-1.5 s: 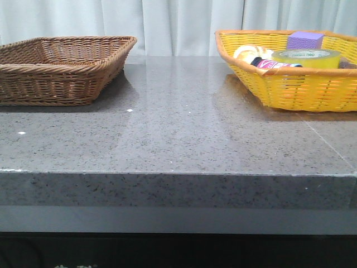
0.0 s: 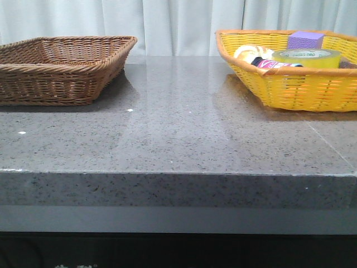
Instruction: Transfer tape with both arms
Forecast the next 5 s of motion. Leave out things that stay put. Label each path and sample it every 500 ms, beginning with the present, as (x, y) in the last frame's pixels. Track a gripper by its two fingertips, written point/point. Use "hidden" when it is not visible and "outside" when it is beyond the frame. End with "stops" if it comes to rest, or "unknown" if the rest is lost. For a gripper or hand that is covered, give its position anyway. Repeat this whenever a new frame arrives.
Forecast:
yellow tape roll: (306, 67) (306, 67) (306, 67) (306, 67) (307, 58) (271, 37) (209, 13) (174, 49) (164, 97) (165, 101) (165, 101)
robot's right gripper: outside outside (337, 11)/outside (312, 53)/(341, 54) (318, 63)/(331, 63) outside outside (178, 40)/(191, 40) (178, 78)/(193, 75) (169, 8)/(194, 8) outside

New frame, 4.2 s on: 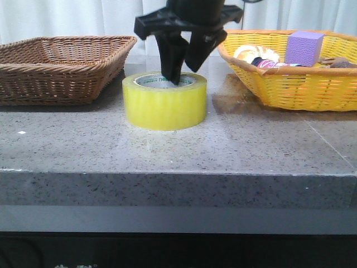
yellow tape roll: (165, 101) (165, 101) (165, 101) (165, 101) (165, 101) (165, 101) (165, 101) (167, 102) (167, 74) (128, 14) (64, 20)
robot's left gripper: outside outside outside outside outside (135, 28)/(140, 45) (172, 84)/(178, 98) (174, 113)/(177, 123) (173, 100)/(176, 105) (154, 9)/(161, 12) (69, 16)/(79, 17)
robot's right gripper: (172, 72)/(193, 67) outside outside outside stops

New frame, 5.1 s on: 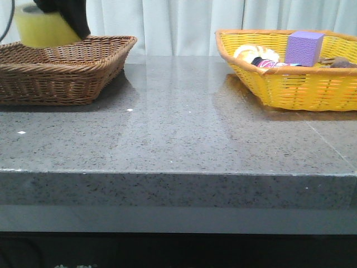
yellow tape roll: (49, 26) (65, 57) (68, 63) stops
robot's left gripper: (68, 29)/(78, 30) (69, 50)/(89, 52) outside outside outside outside stops

